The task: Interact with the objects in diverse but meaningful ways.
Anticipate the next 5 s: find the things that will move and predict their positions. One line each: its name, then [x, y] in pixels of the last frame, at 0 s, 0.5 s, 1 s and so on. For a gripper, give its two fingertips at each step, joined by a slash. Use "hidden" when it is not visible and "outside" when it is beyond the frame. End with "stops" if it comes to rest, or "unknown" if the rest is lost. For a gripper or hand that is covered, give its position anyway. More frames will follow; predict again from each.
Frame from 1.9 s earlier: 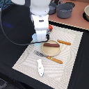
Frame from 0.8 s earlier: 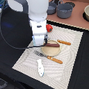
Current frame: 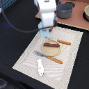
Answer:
light blue milk carton: [44, 29] [53, 22] [59, 20] [63, 24] [63, 29] [64, 33] [66, 34] stops
gripper: [45, 25]/[44, 22] [54, 17]/[52, 14] [63, 15]/[61, 12] [66, 20]/[64, 17] [64, 27]/[62, 25] [63, 29]/[61, 26] [67, 24]/[65, 22] [68, 21]/[66, 19] [69, 15]/[66, 12] [67, 8]/[65, 6] outside

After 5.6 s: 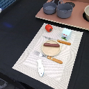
gripper: outside outside outside [43, 1]/outside [42, 3]/[44, 2] [41, 5]/[44, 3] [41, 5]/[44, 4] [40, 6]/[44, 5] [40, 7]/[43, 7] [40, 9]/[43, 8] [40, 10]/[43, 9]

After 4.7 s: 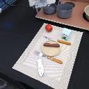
shallow gray frying pan: [50, 8] [50, 9] [50, 9] [49, 9] [44, 8] [41, 8] [37, 7] [34, 8] [30, 13] [28, 22] [29, 27]
gripper: [40, 9]/[43, 9] [40, 10]/[44, 9] [41, 10]/[44, 9] [39, 9]/[42, 8] [34, 8]/[37, 8] [31, 8]/[34, 8] [27, 8]/[30, 8] [22, 9]/[26, 8] [17, 15]/[21, 14] [14, 24]/[18, 23] [18, 31]/[21, 29]

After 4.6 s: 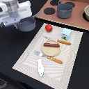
shallow gray frying pan: [27, 24] [30, 28] [33, 33] [31, 40] [29, 41] stops
gripper: [14, 26]/[18, 25] [19, 32]/[22, 30] [21, 37]/[25, 35] [19, 44]/[23, 42] [16, 46]/[20, 44] [16, 43]/[20, 41] [20, 32]/[25, 30] [33, 24]/[37, 22] [43, 21]/[46, 19] [48, 24]/[50, 21] [49, 26]/[52, 24]

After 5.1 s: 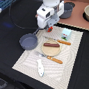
red toy tomato: [49, 28] [50, 28] [50, 27] [51, 27] [52, 26] [54, 21] [58, 8] [61, 1] [63, 2] [65, 4] [66, 7]
gripper: [49, 26]/[52, 24] [50, 25]/[53, 23] [49, 25]/[52, 24] [49, 26]/[52, 26] [49, 26]/[53, 25] [52, 20]/[55, 20] [55, 8]/[59, 7] outside outside [62, 3]/[66, 2] [63, 6]/[66, 5]

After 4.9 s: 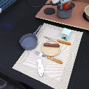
red toy tomato: [66, 6] [65, 12] [64, 12] [64, 12] stops
gripper: [63, 6]/[66, 5] [63, 5]/[66, 4] outside outside outside outside outside [49, 10]/[54, 8] [40, 26]/[45, 24] [35, 41]/[41, 39] [36, 53]/[42, 52]

